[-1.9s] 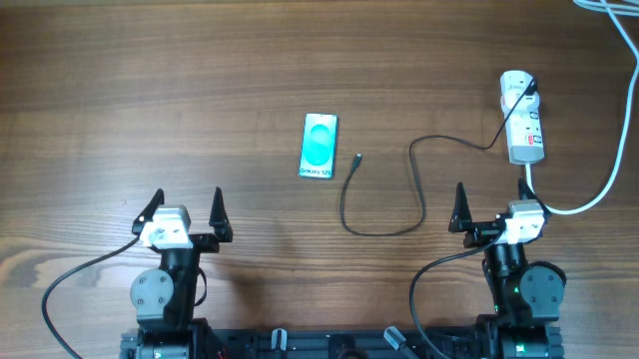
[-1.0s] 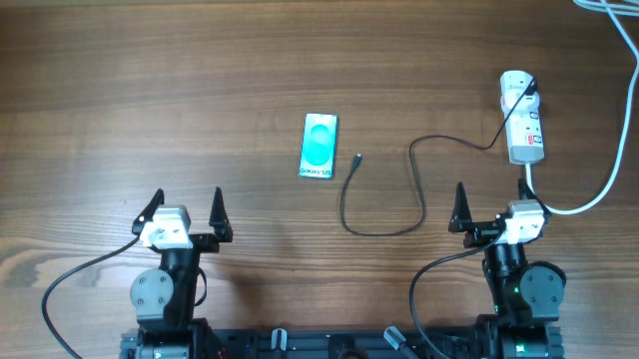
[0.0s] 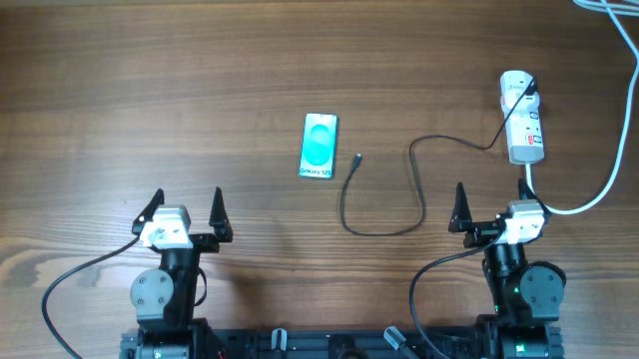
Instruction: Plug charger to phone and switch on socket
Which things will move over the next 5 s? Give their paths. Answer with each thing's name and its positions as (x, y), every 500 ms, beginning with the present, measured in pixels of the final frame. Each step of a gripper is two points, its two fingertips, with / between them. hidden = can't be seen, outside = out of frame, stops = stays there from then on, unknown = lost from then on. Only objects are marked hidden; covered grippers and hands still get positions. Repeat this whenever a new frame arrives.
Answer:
robot's left gripper: (163, 191)/(217, 190) (163, 191)/(217, 190) (163, 191)/(217, 190) (178, 187)/(229, 191) (193, 169)/(243, 201) (236, 115)/(266, 121) (232, 127)/(282, 113) (238, 139)/(289, 123) (267, 153)/(315, 145) (273, 143)/(319, 135) (278, 136)/(323, 128)

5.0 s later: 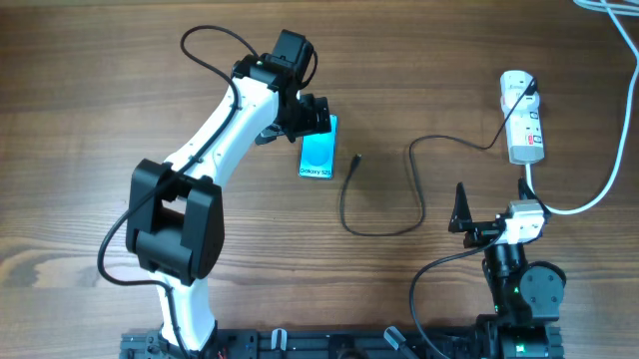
robot's left gripper: (278, 136)/(323, 128) (283, 138)/(328, 131) (295, 135)/(339, 129) (293, 134)/(337, 128) (282, 146)/(327, 141) (280, 146)/(324, 141) (284, 138)/(328, 133) (283, 140)/(327, 136) (287, 138)/(331, 134) (295, 145)/(338, 143) (297, 146)/(340, 147)

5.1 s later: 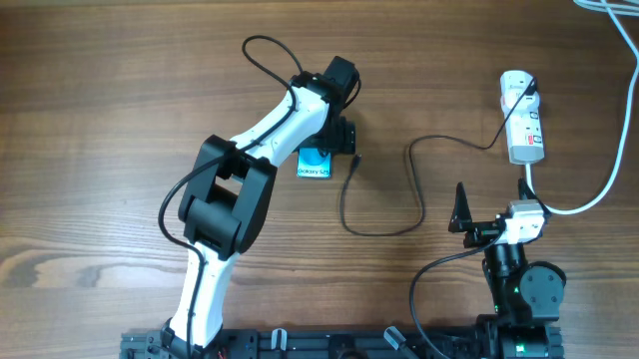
blue-screen Galaxy phone: (316, 146) (316, 146) (316, 146) (316, 146) (315, 132) (317, 116) (323, 89) (294, 73) (288, 72) stops
robot's left gripper: (299, 148)/(343, 150) (297, 150)/(335, 150) (299, 150)/(333, 150) (301, 150)/(331, 150) (296, 152)/(327, 150) (306, 128)/(330, 106) (324, 106)/(330, 70) (294, 91)/(294, 50) (288, 89)/(287, 46) stops

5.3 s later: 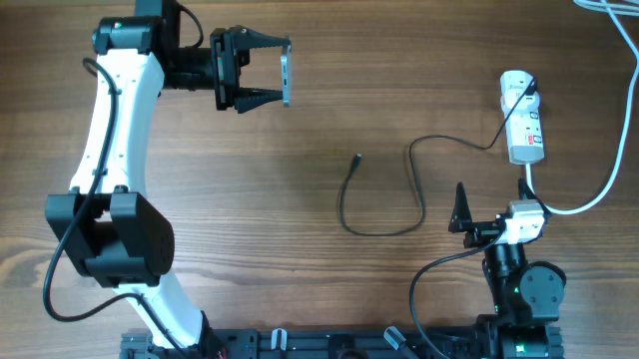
blue-screen Galaxy phone: (286, 72) (286, 72) (286, 72) (286, 72) (286, 72) (286, 73) (288, 75) (302, 79) hidden hidden hidden
robot's left gripper: (288, 89)/(287, 47) (288, 89)/(287, 47) (288, 89)/(287, 47) (288, 89)/(287, 47) (288, 89)/(287, 47) (288, 91)/(287, 49) (287, 94)/(288, 53) (301, 95)/(305, 54) (319, 97)/(326, 57) stops
robot's right gripper: (460, 184)/(517, 180) (460, 184)/(517, 180) (460, 183)/(517, 178) (443, 190)/(464, 187) (447, 199)/(464, 178) (421, 167)/(448, 149) (375, 188)/(406, 177) (293, 144)/(353, 127) (289, 96)/(347, 94) (299, 82)/(337, 81) (305, 79)/(334, 79)

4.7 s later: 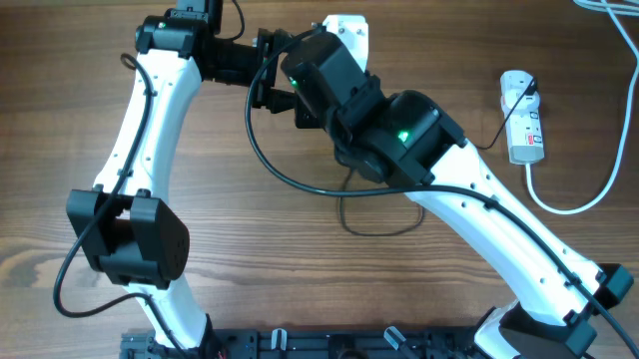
robot's left gripper: (319, 97)/(326, 57) (323, 97)/(330, 57) (323, 93)/(331, 54) (323, 92)/(331, 53) (323, 92)/(331, 53) (323, 91)/(330, 52) (323, 102)/(333, 40) (325, 89)/(331, 52) (326, 86)/(330, 55) (328, 81)/(330, 59) (329, 70)/(329, 69)
robot's right gripper: (307, 79)/(337, 79) (304, 79)/(331, 79) (311, 79)/(339, 79) (315, 78)/(337, 78) (319, 75)/(331, 76) (326, 75)/(328, 75) (323, 70)/(325, 71) (341, 74)/(342, 76) (341, 74)/(341, 76) (336, 73)/(336, 75) (336, 62)/(336, 81)

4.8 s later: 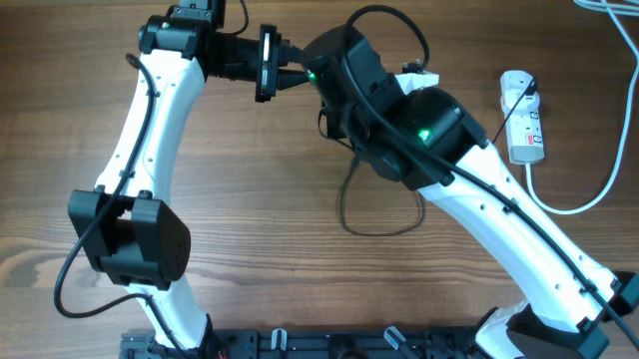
blue-screen Galaxy phone: hidden hidden (260, 87) (247, 93) (226, 104) (222, 106) (222, 106) (222, 106) (222, 106) (246, 77) (304, 49)
black charger cable: (417, 176) (417, 176) (417, 176) (417, 176) (417, 176) (417, 176) (417, 176) (417, 176) (418, 176) (417, 171) (408, 165)
robot's left gripper: (328, 74)/(329, 65) (328, 71)/(328, 70) (274, 77)/(274, 76) (229, 99)/(229, 99) (217, 101)/(217, 100) (215, 100)/(216, 100) (215, 100)/(216, 100) (215, 100)/(216, 100) (215, 100)/(216, 100) (241, 81)/(241, 81) (311, 46)/(312, 46)
robot's right gripper: (336, 72)/(336, 75) (341, 33)/(358, 92) (416, 64)/(479, 89) (344, 145)/(385, 153) (347, 165)/(366, 171) (351, 170)/(364, 174) (348, 170)/(360, 174) (349, 171)/(356, 173) (352, 170)/(357, 171) (355, 169)/(356, 169) (314, 158)/(314, 158)

